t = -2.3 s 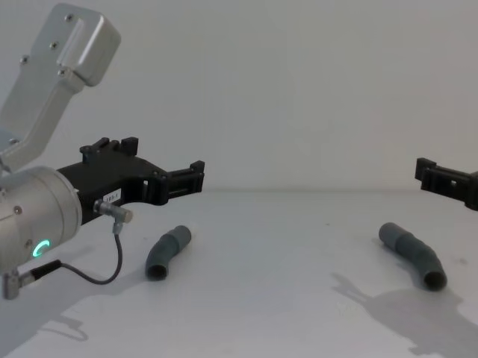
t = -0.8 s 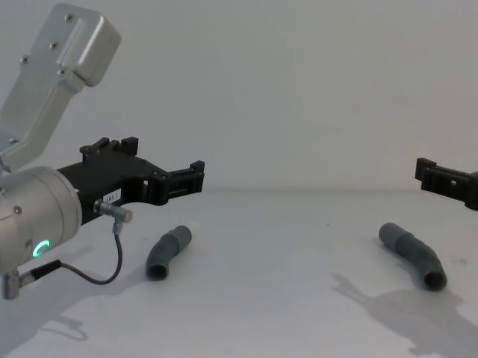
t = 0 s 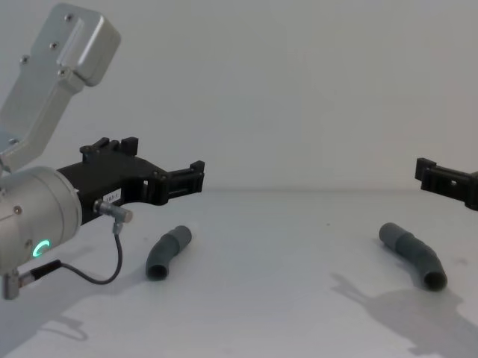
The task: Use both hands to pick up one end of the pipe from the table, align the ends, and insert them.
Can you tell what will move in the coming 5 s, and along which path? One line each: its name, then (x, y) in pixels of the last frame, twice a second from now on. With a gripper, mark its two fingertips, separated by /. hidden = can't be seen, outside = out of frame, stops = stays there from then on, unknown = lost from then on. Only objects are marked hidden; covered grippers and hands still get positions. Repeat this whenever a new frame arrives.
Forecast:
robot's left gripper: (139, 141)/(202, 166) (139, 141)/(202, 166) (139, 141)/(202, 166) (140, 142)/(202, 166) (133, 158)/(196, 173) (117, 184)/(180, 190) (114, 210)/(175, 216) (128, 219)/(185, 226) (136, 223)/(192, 231) (144, 226)/(199, 237) (149, 227)/(203, 238)

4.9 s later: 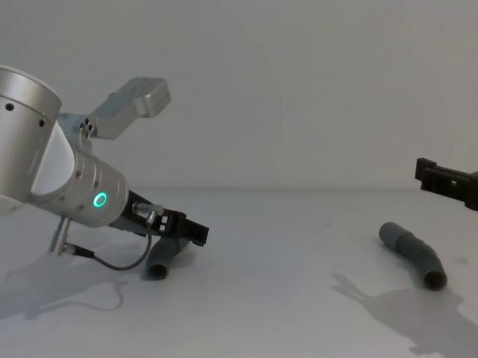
robot's left gripper: (149, 227)/(203, 238) (151, 232)/(204, 242) (149, 235)/(202, 244) (152, 238)/(198, 245) (163, 240)/(184, 243) stops
robot's right gripper: (416, 164)/outside (416, 164)/outside (416, 164)/outside (416, 164)/outside (416, 164)/outside (415, 163)/outside (395, 164)/(460, 148) (381, 186)/(444, 168) (385, 215)/(447, 202) (383, 237)/(444, 226) (384, 244)/(445, 234)

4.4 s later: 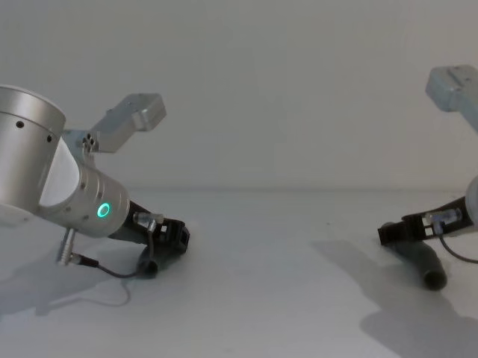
gray hose with white connector: (163, 250) (163, 250) (163, 250) (163, 250) (163, 250) (163, 250) (172, 243) (193, 222) (221, 196) (245, 172) (247, 161)
gray corrugated hose: (415, 253) (415, 253) (415, 253) (416, 253) (418, 253) (418, 252) (421, 249) (433, 235) (440, 214) (434, 198) (426, 195)
robot's left gripper: (165, 241)/(183, 244) (165, 241)/(182, 244) (165, 241)/(182, 244) (165, 241)/(183, 244) (165, 241)/(182, 244) (165, 241)/(182, 244) (174, 236)/(191, 240) (200, 216)/(216, 223) (231, 189)/(244, 199) (260, 168)/(269, 181) (265, 156)/(272, 170)
robot's right gripper: (383, 235)/(445, 223) (384, 243)/(445, 232) (385, 250)/(446, 240) (393, 252)/(435, 245) (407, 251)/(423, 248) (407, 251)/(422, 248) (407, 250)/(421, 247) (416, 233)/(430, 230) (426, 212)/(438, 207) (419, 198)/(431, 191) (408, 197)/(419, 187)

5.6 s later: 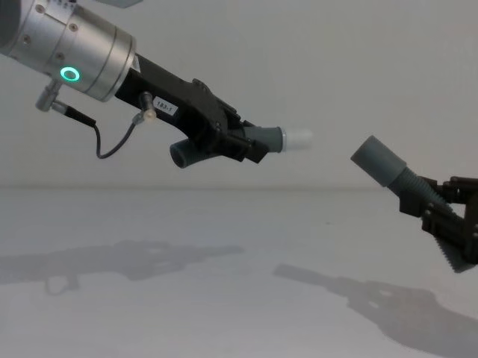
gray hose with white connector: (239, 144) (236, 139) (230, 143) (230, 138) (235, 134) (239, 135) (243, 139) (247, 141) (253, 146) (264, 153) (268, 151)
gray corrugated hose: (417, 195) (416, 193) (426, 170) (428, 165) (425, 176) (423, 191) (422, 198) stops
robot's left gripper: (259, 137)/(265, 152) (258, 131)/(263, 147) (253, 137)/(257, 153) (253, 134)/(255, 149) (260, 129)/(261, 144) (263, 131)/(265, 146) (268, 136)/(269, 151) (269, 137)/(271, 151) (278, 144)/(278, 159) (288, 151)/(287, 165) (292, 150)/(291, 164)
robot's right gripper: (400, 196)/(410, 185) (400, 198)/(410, 185) (407, 177)/(418, 163) (409, 171)/(420, 155) (408, 187)/(418, 169) (407, 203)/(416, 186) (408, 209)/(416, 191) stops

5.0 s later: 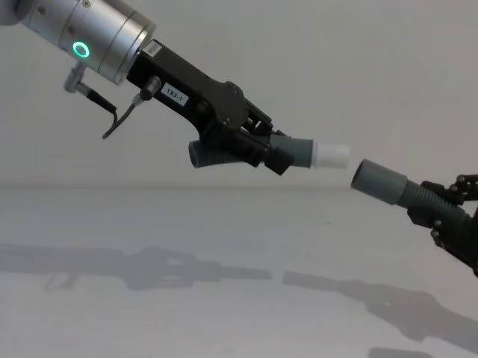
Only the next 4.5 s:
gray hose with white connector: (268, 151) (273, 151) (274, 152) (273, 153) (273, 153) (270, 151) (265, 154) (263, 155) stops
gray corrugated hose: (423, 200) (421, 195) (419, 185) (417, 175) (414, 166) (411, 162) (408, 162) stops
robot's left gripper: (292, 150)/(291, 164) (297, 150)/(296, 164) (296, 152)/(295, 166) (295, 152)/(293, 166) (297, 151)/(294, 165) (298, 148)/(294, 162) (295, 152)/(290, 166) (291, 155)/(284, 169) stops
robot's right gripper: (409, 211)/(417, 193) (407, 207)/(415, 189) (405, 198)/(414, 180) (405, 183)/(414, 164) (401, 174)/(409, 154) (394, 172)/(402, 151) stops

